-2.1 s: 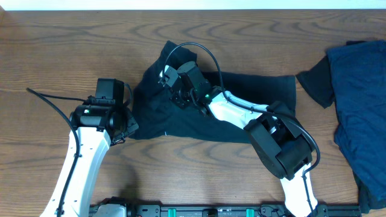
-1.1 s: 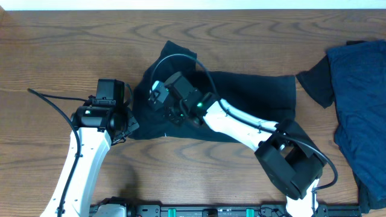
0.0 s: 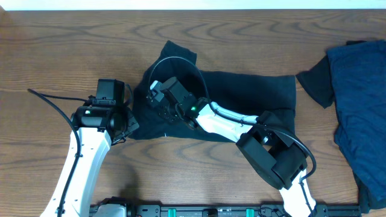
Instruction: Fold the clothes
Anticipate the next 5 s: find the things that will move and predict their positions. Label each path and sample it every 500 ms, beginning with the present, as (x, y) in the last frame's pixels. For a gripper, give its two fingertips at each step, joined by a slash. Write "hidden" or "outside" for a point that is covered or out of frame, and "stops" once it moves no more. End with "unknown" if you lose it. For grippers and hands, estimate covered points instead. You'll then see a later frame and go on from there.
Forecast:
robot's left gripper: (123, 129)/(123, 128) (123, 129)/(123, 128) (123, 129)/(124, 129) (136, 100)/(137, 99) (162, 44)/(162, 44) (163, 52)/(163, 52) (157, 71)/(157, 71) (148, 85)/(148, 85) (146, 57)/(154, 56) (153, 43)/(161, 43) (157, 56)/(165, 56)
robot's right gripper: (162, 106)/(163, 105) (159, 98)/(162, 94) (167, 76)/(177, 69) (249, 71)/(269, 68) (281, 83)/(302, 85) (276, 88)/(296, 89) (276, 88)/(296, 89) (275, 88)/(297, 89) (269, 87)/(293, 87) (273, 86)/(295, 87) (274, 86)/(296, 87)

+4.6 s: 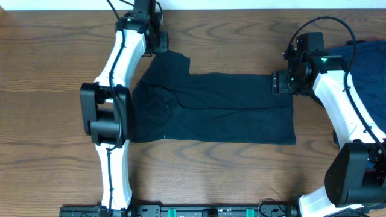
robot's left gripper: (154, 47)/(162, 47) (157, 56)/(165, 56) (158, 56)/(164, 57) (156, 54)/(167, 54) (155, 51)/(166, 52) (155, 54)/(165, 55) (157, 56)/(161, 56) stops
robot's right gripper: (273, 86)/(296, 87) (274, 86)/(296, 86) (273, 87)/(296, 87) (270, 90)/(293, 90) (270, 90)/(293, 90) (270, 89)/(293, 90) (270, 87)/(295, 87) (288, 81)/(312, 84) (289, 71)/(309, 71) (281, 78)/(300, 77) (284, 78)/(291, 77)

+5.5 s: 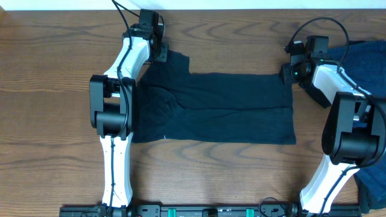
dark teal t-shirt: (208, 105) (208, 105) (208, 105) (208, 107) (208, 111) (207, 116) stops
robot's left gripper: (157, 56)/(158, 56) (157, 56)/(158, 56) (157, 57)/(158, 57) (152, 49)/(153, 49) (141, 79)/(141, 79) (138, 103)/(139, 103) (139, 119)/(140, 119) (136, 111)/(146, 109) (138, 115)/(147, 113) (134, 110)/(142, 108) (131, 103)/(143, 100)
robot's right gripper: (282, 73)/(291, 72) (284, 74)/(288, 73) (283, 74)/(283, 74) (288, 73)/(288, 73) (287, 95)/(287, 95) (296, 106)/(296, 106) stops

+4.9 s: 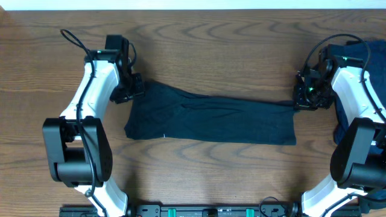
robot's left gripper: (128, 99)/(140, 96) (135, 108)/(146, 105) (136, 106)/(147, 103) (136, 107)/(147, 104) (136, 108)/(147, 105) (140, 106)/(144, 105) (139, 108)/(144, 107) (140, 105)/(141, 105) (135, 104)/(135, 104) (129, 108)/(129, 107) (128, 115)/(129, 115)
robot's right gripper: (296, 107)/(296, 107) (296, 107)/(296, 107) (296, 107)/(296, 107) (296, 107)/(296, 107) (296, 107)/(296, 107) (296, 107)/(296, 107) (296, 107)/(296, 107) (295, 108)/(295, 108) (296, 115)/(296, 115) (297, 122)/(297, 122) (297, 123)/(297, 123)

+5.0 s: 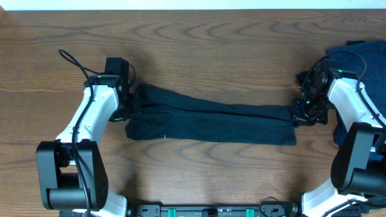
dark teal t-shirt: (204, 120) (204, 120) (204, 120) (204, 120) (205, 120) (205, 117) (204, 109) (199, 105) stops
robot's left gripper: (128, 115)/(129, 115) (128, 118)/(129, 118) (128, 119)/(129, 119) (122, 125)/(133, 122) (142, 110)/(143, 110) (149, 122)/(149, 122) (149, 106)/(150, 106) (142, 104)/(143, 104) (130, 96)/(134, 95) (130, 99)/(134, 98) (126, 102)/(138, 98)
robot's right gripper: (297, 123)/(297, 123) (297, 124)/(297, 124) (297, 126)/(297, 126) (290, 122)/(303, 126) (276, 112)/(276, 112) (269, 122)/(269, 122) (267, 106)/(267, 106) (263, 106)/(265, 107) (261, 109)/(263, 109) (260, 128)/(262, 128) (254, 120)/(260, 121)

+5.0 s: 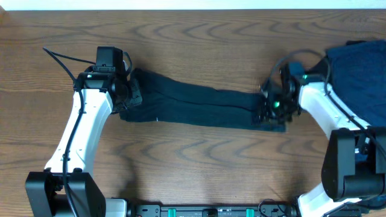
robot's left gripper: (126, 102)/(138, 98) (118, 106)/(146, 97) stops
robot's right gripper: (254, 120)/(260, 121) (229, 106)/(237, 101) (222, 107)/(230, 97) (222, 108)/(227, 100) (224, 109)/(225, 107) (225, 112)/(225, 112) (225, 120)/(226, 119) (222, 133)/(228, 126) (243, 119)/(250, 116) (270, 122)/(280, 125) (271, 125)/(281, 129)

